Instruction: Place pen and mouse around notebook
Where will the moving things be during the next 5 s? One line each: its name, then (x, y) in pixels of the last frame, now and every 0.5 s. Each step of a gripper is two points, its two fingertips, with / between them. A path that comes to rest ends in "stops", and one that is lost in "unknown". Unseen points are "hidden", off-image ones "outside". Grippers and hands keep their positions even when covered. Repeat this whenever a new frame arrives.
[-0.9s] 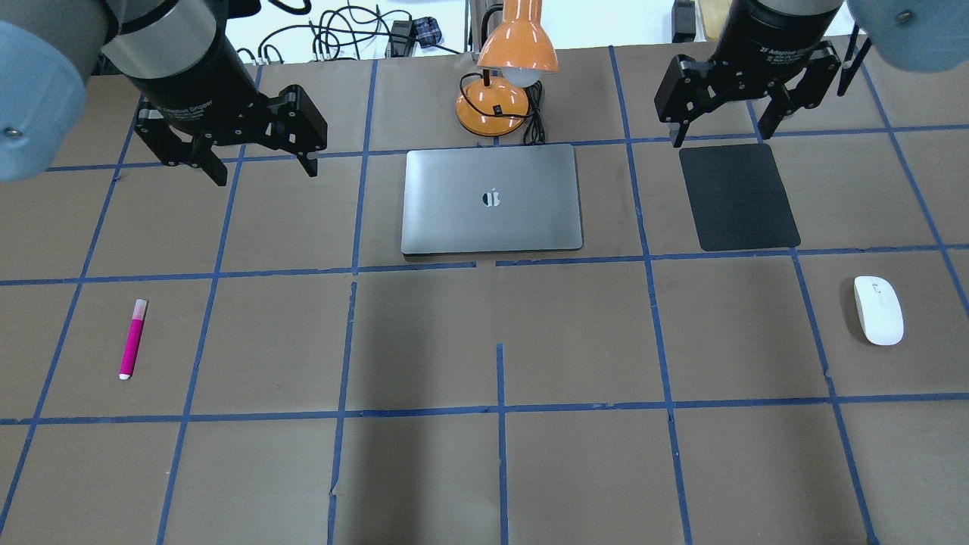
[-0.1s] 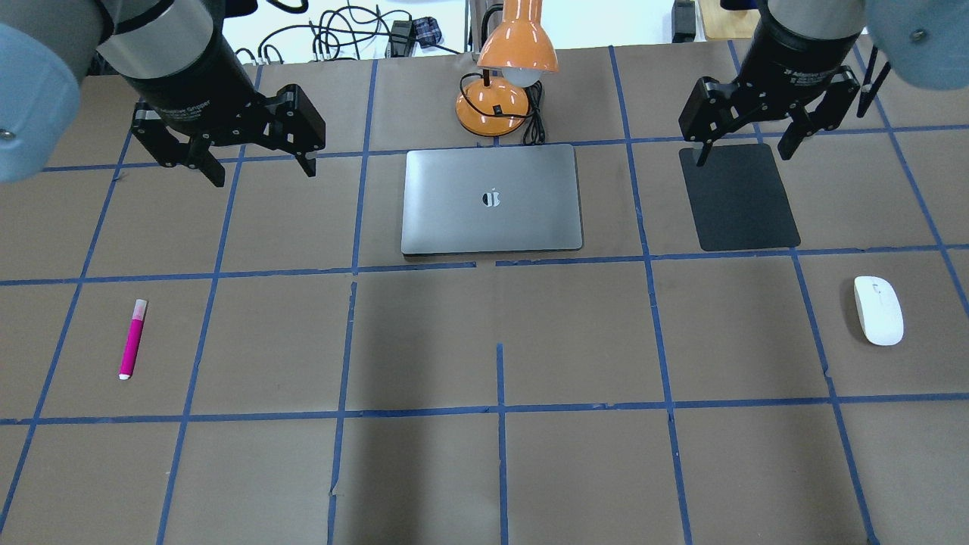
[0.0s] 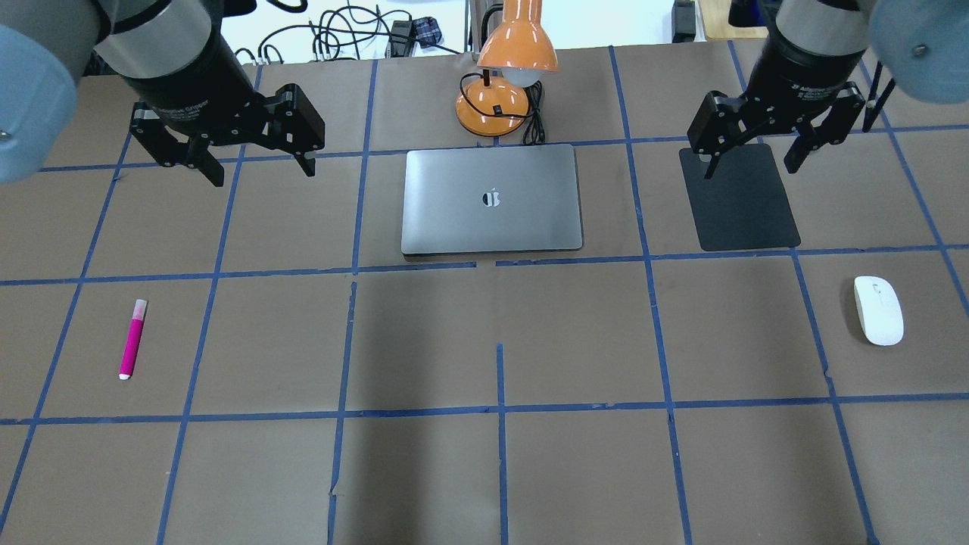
pink pen: (132, 339) (132, 339) (132, 339) (132, 339) (132, 339) (132, 339) (132, 339) (163, 325) (195, 310) (305, 283) (445, 309)
white computer mouse: (878, 310) (878, 310) (878, 310) (878, 310) (878, 310) (878, 310) (878, 310) (866, 278) (853, 245) (788, 200) (753, 189)
robot's left gripper: (225, 179)/(309, 170) (173, 175)/(258, 175) (65, 245)/(138, 244) (58, 324)/(116, 324) (83, 344)/(134, 344) (100, 349)/(150, 344) (117, 349)/(149, 346) (130, 346)/(139, 345) (174, 325)/(184, 322) (303, 290)/(311, 283) (450, 314)/(453, 305)
robot's right gripper: (706, 172)/(783, 167) (728, 185)/(803, 181) (837, 217)/(907, 218) (877, 274)/(940, 274) (859, 295)/(917, 295) (855, 312)/(913, 312) (851, 316)/(906, 316) (858, 316)/(898, 315) (847, 268)/(887, 264) (766, 205)/(801, 198) (735, 200)/(767, 193)

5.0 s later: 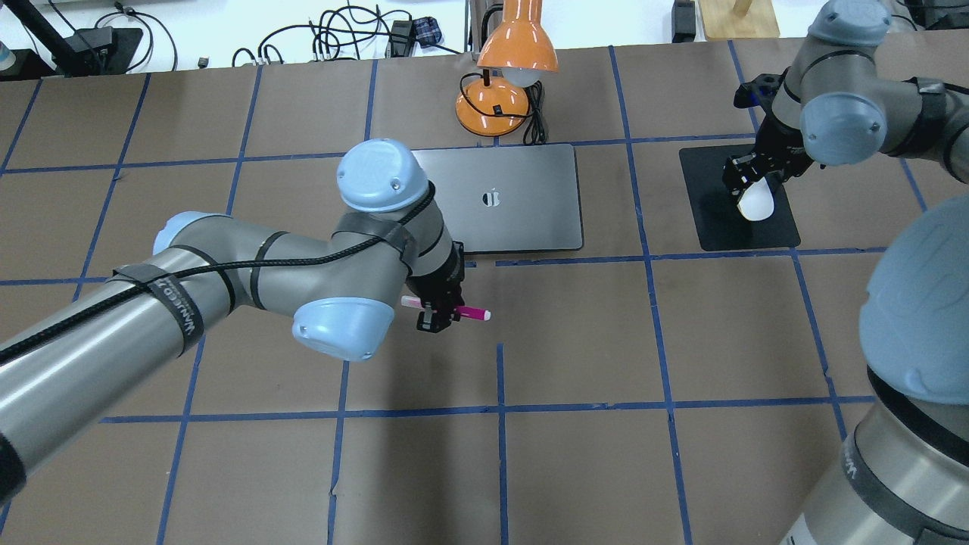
pink pen: (445, 309) (481, 310) (488, 319) (490, 329) stops
robot's left gripper: (450, 314)/(453, 305) (492, 313)/(493, 303) (501, 335)/(502, 326) (490, 337)/(495, 307) (443, 324)/(485, 285) (328, 265)/(399, 244) (220, 220)/(302, 201) (213, 201)/(295, 185) stops
robot's right gripper: (735, 200)/(767, 193) (731, 202)/(763, 195) (735, 188)/(777, 180) (738, 153)/(792, 145) (700, 137)/(763, 130) (653, 145)/(720, 138) (646, 151)/(719, 145) (653, 162)/(730, 156) stops

